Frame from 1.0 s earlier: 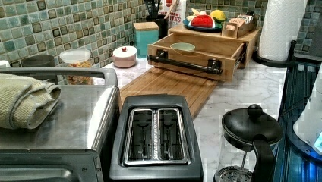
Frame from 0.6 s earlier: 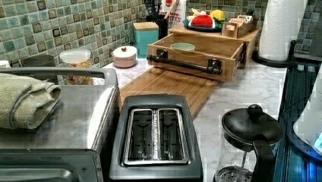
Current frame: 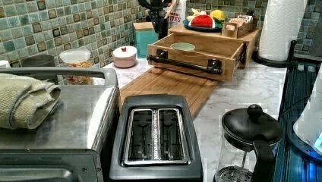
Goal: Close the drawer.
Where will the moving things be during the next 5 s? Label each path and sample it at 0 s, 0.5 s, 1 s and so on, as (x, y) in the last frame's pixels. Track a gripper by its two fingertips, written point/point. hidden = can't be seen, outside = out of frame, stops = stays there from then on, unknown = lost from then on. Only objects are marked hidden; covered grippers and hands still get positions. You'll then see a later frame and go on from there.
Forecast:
wooden drawer with black handle: (196, 56) (196, 56) (196, 56) (196, 56) (196, 56) (196, 56) (196, 56) (199, 54) (201, 52) (206, 48) (209, 45)
black robot gripper: (157, 33)/(160, 32) (160, 42)/(163, 42) (153, 49)/(156, 49) (153, 64)/(156, 63) (160, 80)/(164, 79) (173, 86)/(177, 85) (179, 83)/(183, 82) (182, 78)/(185, 77) (184, 72)/(187, 71) (188, 64)/(191, 63) (193, 57)/(196, 56)

